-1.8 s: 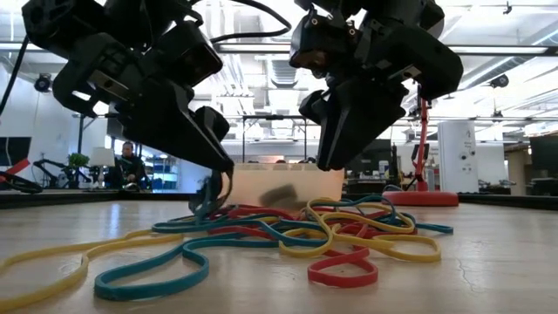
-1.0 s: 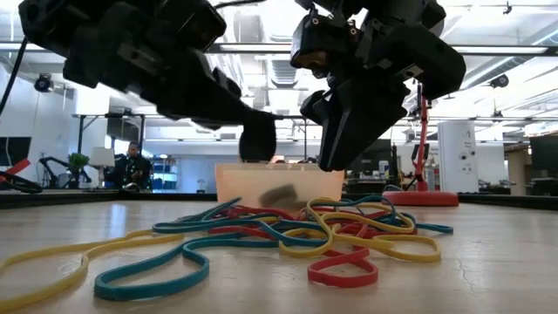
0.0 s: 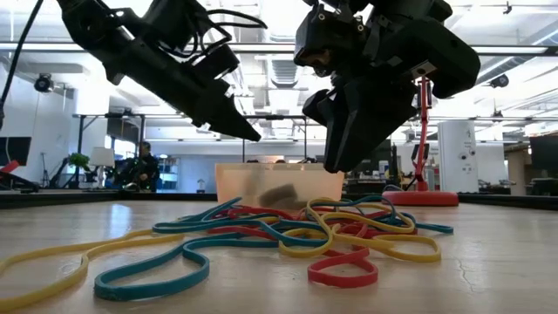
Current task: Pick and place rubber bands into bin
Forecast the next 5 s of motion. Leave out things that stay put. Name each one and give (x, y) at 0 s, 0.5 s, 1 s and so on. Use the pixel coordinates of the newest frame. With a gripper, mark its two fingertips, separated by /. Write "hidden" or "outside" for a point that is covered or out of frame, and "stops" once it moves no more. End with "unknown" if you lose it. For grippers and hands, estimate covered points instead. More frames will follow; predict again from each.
robot's left gripper: (255, 138)/(257, 139) (234, 120)/(233, 117) (181, 62)/(172, 51) (172, 60)/(163, 49) (173, 60)/(164, 49) (173, 61)/(164, 50) (173, 62)/(164, 51) (175, 67)/(166, 57) stops
robot's right gripper: (340, 172)/(331, 173) (296, 137)/(288, 139) (262, 158)/(255, 155) (240, 192)/(236, 186) (246, 219)/(241, 212) (238, 204)/(233, 197) (237, 205)/(233, 197) stops

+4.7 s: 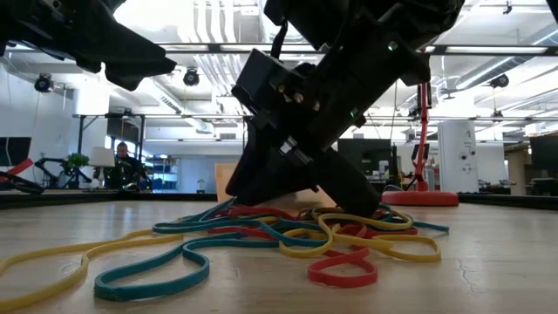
teal rubber band: (209, 212) (210, 210) (211, 208) (215, 203) (228, 130) hidden hidden hidden hidden hidden hidden
robot's left gripper: (175, 66)/(166, 56) (175, 66)/(166, 56) (175, 66)/(166, 56) (175, 67)/(166, 56) (175, 67)/(166, 56) (175, 67)/(166, 56) (175, 67)/(166, 57) (164, 90)/(149, 81) (207, 124)/(192, 125) (229, 191)/(219, 204) (233, 203)/(222, 216)
robot's right gripper: (234, 206)/(230, 197) (229, 200)/(224, 192) (227, 200)/(224, 195) (228, 193)/(228, 193) (247, 108)/(247, 108) (270, 86)/(270, 86) (281, 135)/(281, 134) (282, 130)/(281, 129) (323, 155)/(315, 154) (341, 147)/(334, 149) (339, 132)/(332, 133)

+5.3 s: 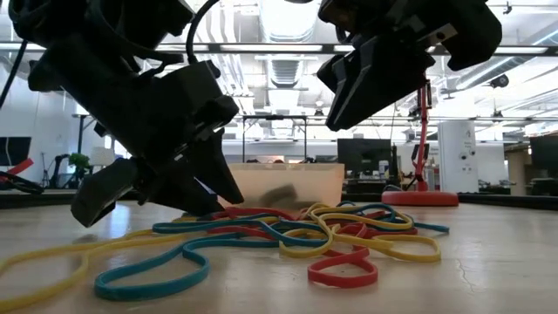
red rubber band: (242, 213) (246, 208) (254, 161) (282, 163) (282, 166) (277, 133) (272, 101) (265, 126) hidden hidden hidden
teal rubber band: (222, 217) (224, 214) (234, 170) (267, 171) (287, 194) (282, 193) (277, 191) stops
robot's left gripper: (238, 207)/(228, 220) (235, 209)/(234, 210) (246, 127)/(246, 127) (227, 99)/(227, 99) (257, 92)/(257, 92) (274, 38)/(274, 38) (270, 51)/(270, 51) (261, 88)/(262, 89) (261, 100)/(265, 105) (240, 121)/(234, 123) (246, 146)/(236, 151)
robot's right gripper: (337, 129)/(330, 131) (340, 135)/(335, 136) (356, 159)/(350, 160) (360, 168)/(355, 168) (353, 150)/(347, 151) (357, 151)/(352, 152) (357, 154)/(351, 154) (357, 154)/(351, 154) (357, 154)/(351, 154) (362, 159)/(356, 159) (363, 160)/(357, 160)

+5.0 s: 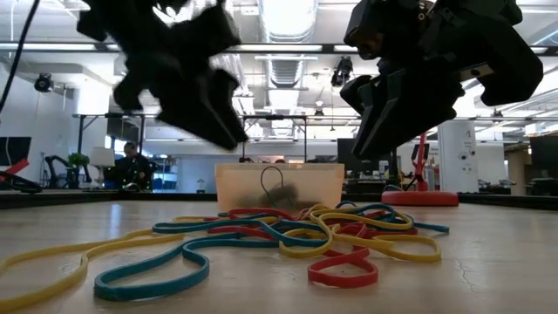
teal rubber band: (276, 191) (276, 191) (276, 191) (276, 191) (276, 191) (277, 193) (274, 198) (271, 201) (271, 201) (266, 201) (248, 212)
translucent plastic bin: (280, 185) (280, 185) (280, 185) (280, 185) (279, 184) (274, 178) (270, 180) (269, 186) stops
robot's left gripper: (246, 146)/(236, 151) (252, 196)/(249, 204) (254, 199)/(254, 206) (253, 204)/(252, 209) (236, 224)/(231, 232) (219, 236)/(208, 241) (225, 219)/(213, 225) (239, 194)/(231, 206) (242, 176)/(237, 193) (233, 176)/(229, 195) (233, 179)/(232, 195)

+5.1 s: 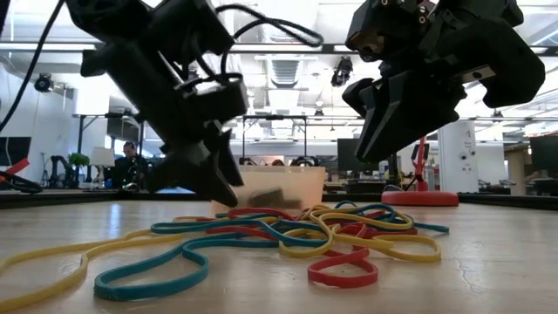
teal rubber band: (244, 215) (244, 215) (244, 215) (244, 215) (244, 215) (208, 216) (187, 218) (176, 220) (165, 221) (166, 222) (180, 219)
yellow rubber band: (199, 221) (199, 221) (199, 221) (199, 221) (199, 221) (179, 223) (159, 224) (140, 225) (121, 226) (113, 226) (113, 226)
robot's left gripper: (240, 188)/(235, 203) (244, 213)/(238, 224) (248, 208)/(240, 219) (246, 192)/(242, 208) (244, 201)/(239, 219) (210, 218)/(195, 237) (165, 198)/(142, 210) (194, 211)/(184, 217) (190, 230)/(179, 234) (160, 289)/(159, 290) (190, 239)/(190, 239)
robot's right gripper: (365, 163)/(360, 163) (366, 164)/(360, 163) (365, 163)/(360, 163) (372, 172)/(366, 171) (370, 170)/(364, 169) (370, 170)/(364, 169) (370, 170)/(364, 170) (367, 168)/(362, 168) (369, 171)/(364, 170) (369, 170)/(363, 170) (372, 174)/(366, 173)

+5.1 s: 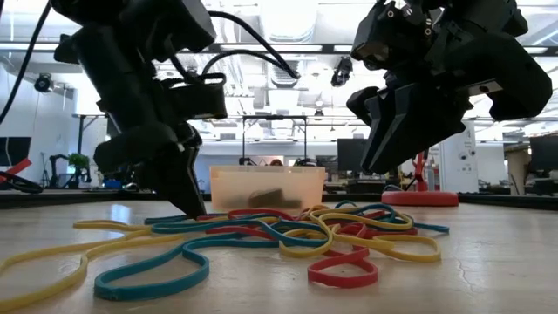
teal rubber band: (183, 218) (212, 173) (239, 124) (245, 146) (248, 172) hidden hidden hidden hidden hidden hidden
thin dark rubber band: (312, 214) (312, 214) (312, 214) (312, 214) (312, 214) (312, 214) (312, 214) (311, 213) (308, 212) (296, 192) (298, 148)
robot's left gripper: (196, 223)/(196, 223) (214, 159)/(214, 159) (234, 107)/(234, 107) (252, 137)/(252, 137) (249, 150)/(251, 154) (221, 114)/(219, 115) (190, 90)/(185, 86) (176, 87)/(171, 83) (180, 94)/(174, 91) (192, 106)/(187, 104) (198, 92)/(193, 90)
robot's right gripper: (371, 174)/(366, 173) (371, 173)/(365, 173) (371, 174)/(365, 173) (369, 172)/(363, 172) (369, 173)/(363, 172) (334, 164)/(332, 163) (321, 186)/(319, 186) (310, 222)/(308, 220) (306, 225)/(306, 225) (295, 193)/(295, 193) (279, 85)/(279, 85)

